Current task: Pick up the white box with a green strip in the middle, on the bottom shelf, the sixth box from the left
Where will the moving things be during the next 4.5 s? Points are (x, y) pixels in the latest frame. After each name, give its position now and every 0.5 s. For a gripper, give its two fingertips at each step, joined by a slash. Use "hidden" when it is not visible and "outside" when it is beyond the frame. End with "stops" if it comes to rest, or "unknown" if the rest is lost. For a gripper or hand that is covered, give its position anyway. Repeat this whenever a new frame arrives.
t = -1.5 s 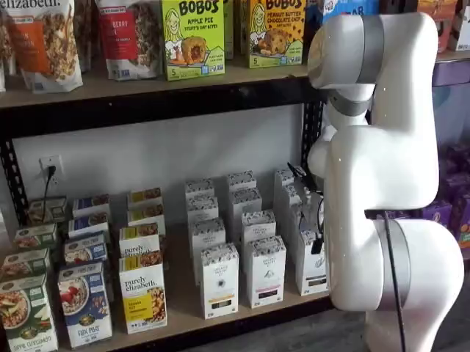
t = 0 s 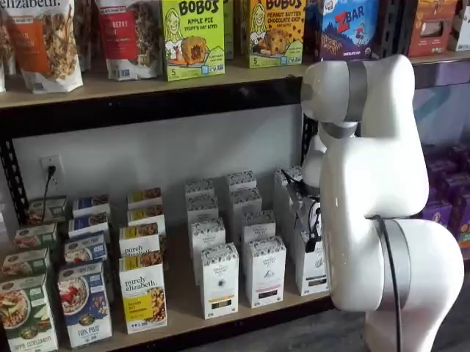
white box with green strip: (314, 263) (314, 263) (314, 263) (314, 263) (313, 263) (313, 264) (312, 262) (312, 267) (313, 275) (313, 280)
robot gripper: (309, 252)/(316, 239) (313, 255)/(314, 240) (314, 258)/(313, 242) (315, 259)/(312, 245) (313, 259)/(311, 248) (311, 257)/(310, 248) (311, 255)/(310, 246) (311, 259)/(310, 249) (310, 266)/(309, 256) (309, 269)/(308, 260)

